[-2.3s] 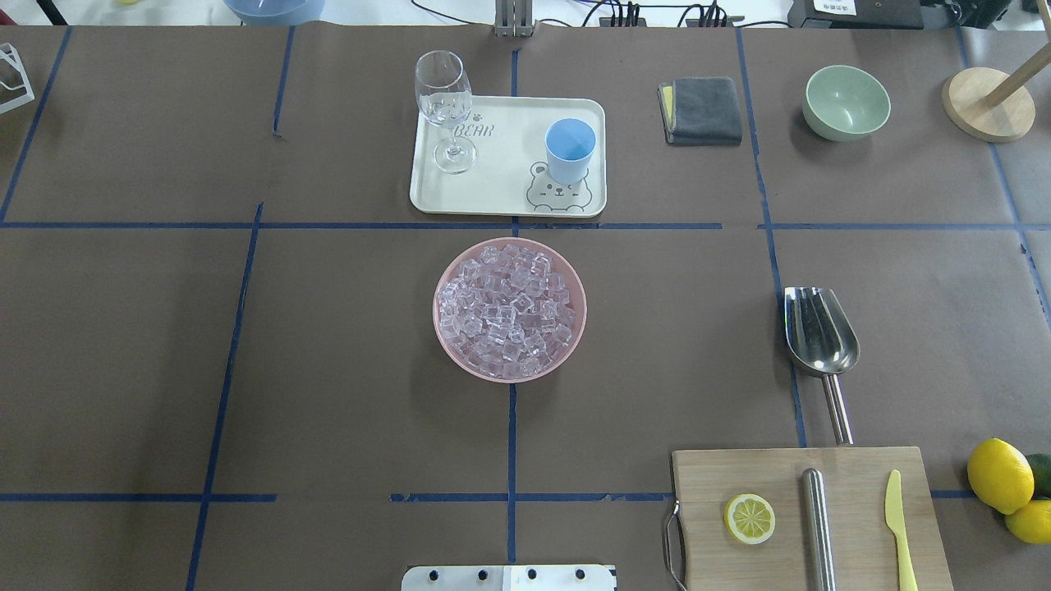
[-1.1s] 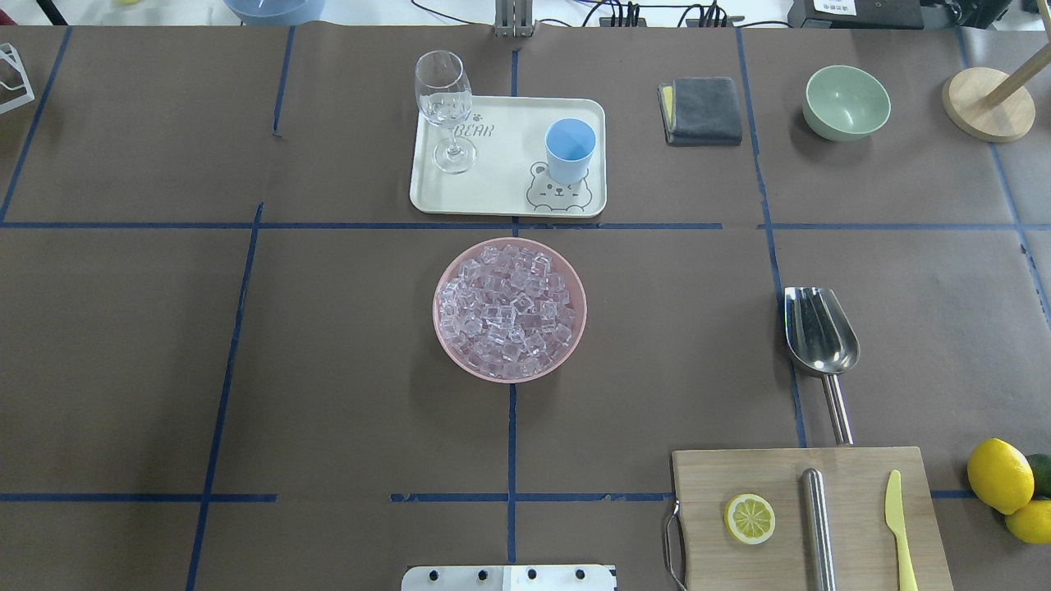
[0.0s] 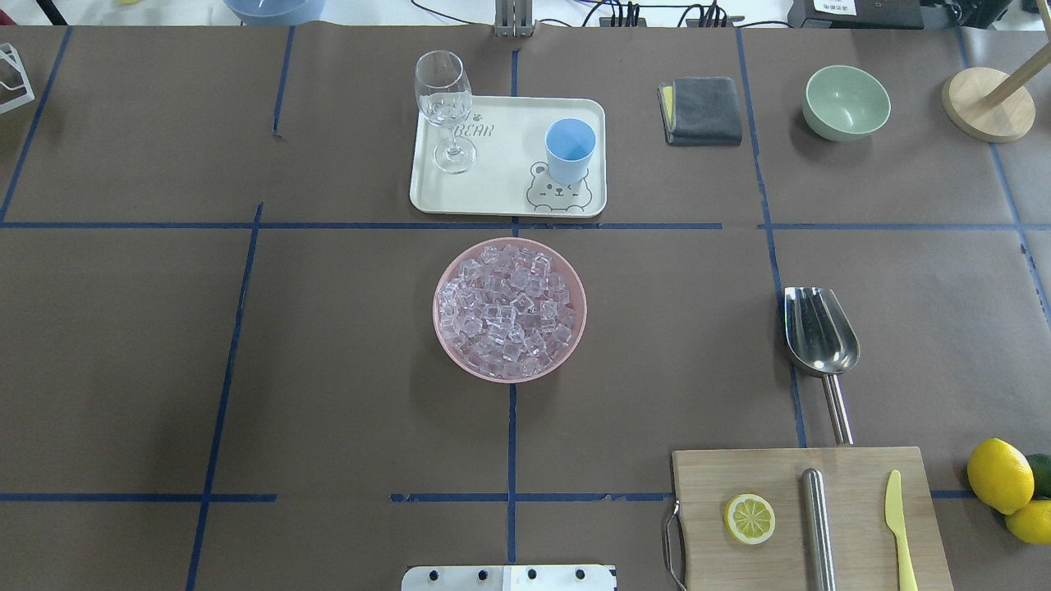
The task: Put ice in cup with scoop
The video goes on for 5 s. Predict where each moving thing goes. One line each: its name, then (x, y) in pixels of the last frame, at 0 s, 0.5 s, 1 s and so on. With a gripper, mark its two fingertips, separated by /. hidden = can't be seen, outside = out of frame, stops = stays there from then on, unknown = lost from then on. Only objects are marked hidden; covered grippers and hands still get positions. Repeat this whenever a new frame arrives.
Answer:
robot's left gripper: outside outside (12, 176)/(34, 227) (199, 217)/(208, 273) (332, 260)/(337, 319) (402, 302)/(402, 362) (425, 305)/(425, 364) stops
robot's right gripper: outside outside outside outside outside (1020, 261)/outside (945, 265)/(1009, 254) (856, 305)/(921, 300) (824, 374)/(888, 373) (809, 413)/(869, 412) (807, 428)/(860, 426)

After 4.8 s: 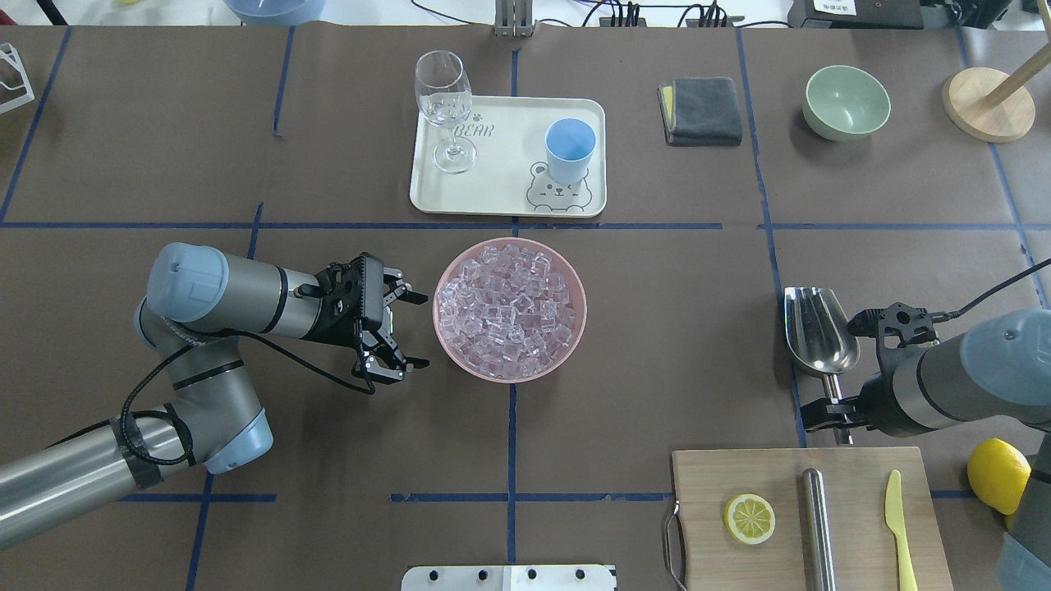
metal ice scoop: (823, 345) (823, 345) (814, 344) (805, 337) (773, 325) (730, 324) (671, 329) (610, 339) (587, 346) (562, 334) hidden
robot's right gripper: (807, 424)/(863, 422) (813, 430)/(848, 428) (822, 430)/(837, 429) (816, 425)/(831, 423) (812, 414)/(825, 407) (789, 411)/(799, 401) (732, 418)/(744, 407) (690, 427)/(704, 414) (682, 417)/(694, 400) (658, 407)/(670, 390) (675, 409)/(686, 391)

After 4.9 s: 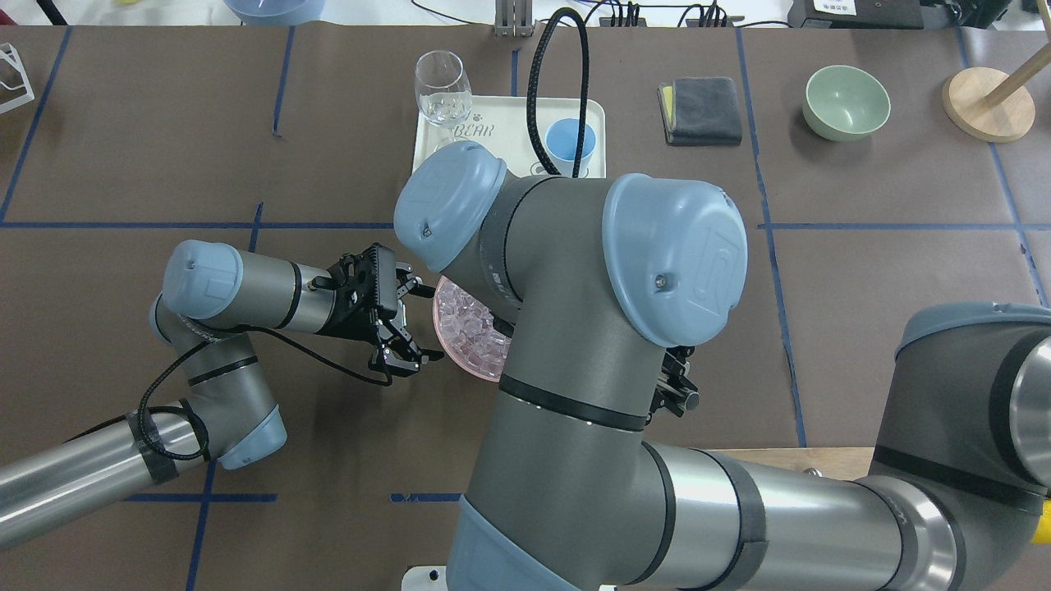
metal ice scoop: hidden hidden hidden hidden hidden (517, 330) (517, 328) (516, 320) (525, 292) (537, 261) (545, 221)
pink bowl of ice cubes: (509, 310) (509, 310) (509, 310) hidden (510, 309) (521, 311) (533, 315) (508, 304) stops
robot's right gripper: (674, 409)/(686, 391) (649, 399)/(659, 381) (619, 386)/(629, 370) (598, 377)/(607, 362) (602, 377)/(610, 363) (615, 381)/(622, 367) (610, 380)/(617, 367) (614, 378)/(622, 364) (618, 376)/(627, 362) (618, 355)/(629, 343) (618, 322)/(632, 312)

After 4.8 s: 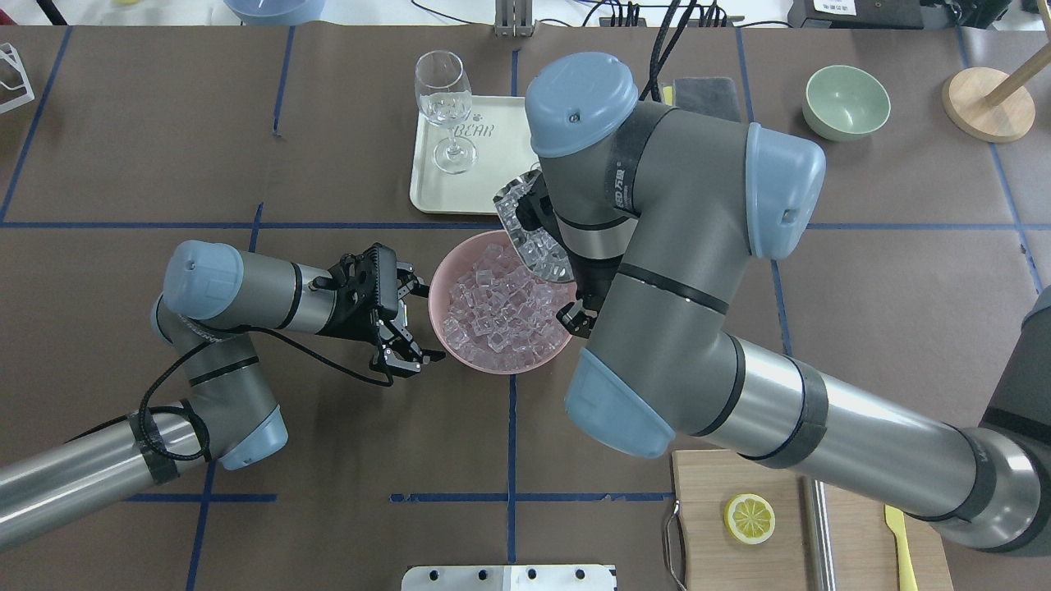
metal ice scoop: (544, 241) (551, 191) (576, 155) hidden hidden hidden hidden hidden hidden hidden hidden
robot's right gripper: (617, 339)/(631, 329) (610, 287)/(625, 279) (631, 251)/(645, 242) (673, 230)/(686, 220) (707, 218)/(720, 206) (701, 214)/(713, 201) (700, 214)/(712, 201) (708, 210)/(721, 198) (718, 205)/(731, 192) (726, 194)/(738, 180) (733, 188)/(745, 174)

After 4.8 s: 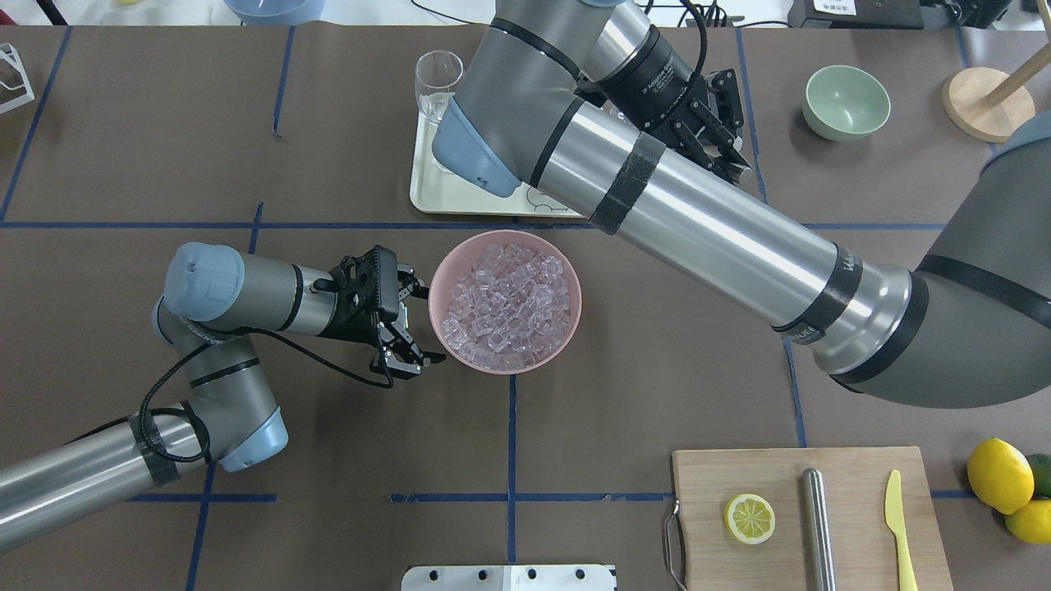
metal ice scoop: hidden hidden hidden hidden hidden hidden (768, 151) (817, 193) (851, 251) (844, 296) (829, 321)
robot's right gripper: (731, 190)/(744, 175) (734, 188)/(746, 173) (731, 186)/(743, 171) (730, 186)/(742, 171) (727, 184)/(740, 169) (751, 185)/(767, 173) (806, 226)/(823, 218) (856, 299)/(874, 295) (877, 354)/(895, 352) (847, 400)/(863, 400) (837, 422)/(853, 421)

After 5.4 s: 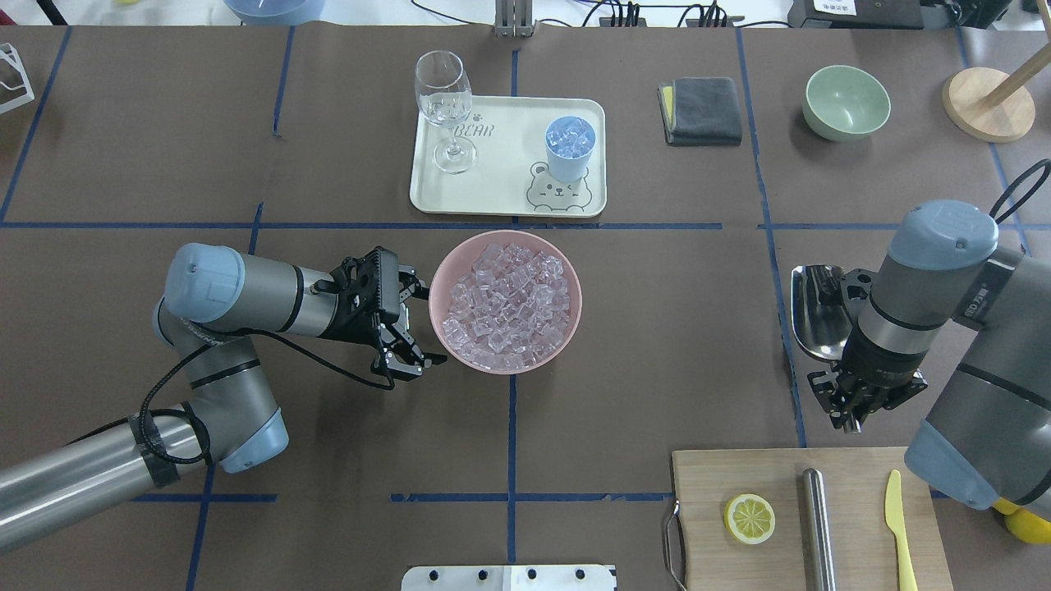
robot's left gripper: (440, 301)/(443, 360) (440, 301)/(443, 359) (440, 302)/(444, 360) (439, 302)/(443, 360) (436, 303)/(440, 361) (424, 301)/(427, 359) (389, 287)/(394, 343) (308, 237)/(320, 289) (213, 177)/(230, 224) (71, 108)/(100, 153) outside
robot's right gripper: (835, 424)/(851, 423) (827, 421)/(842, 420) (805, 418)/(858, 414) (797, 385)/(862, 379) (830, 295)/(898, 290) (977, 255)/(1044, 233) outside outside stops

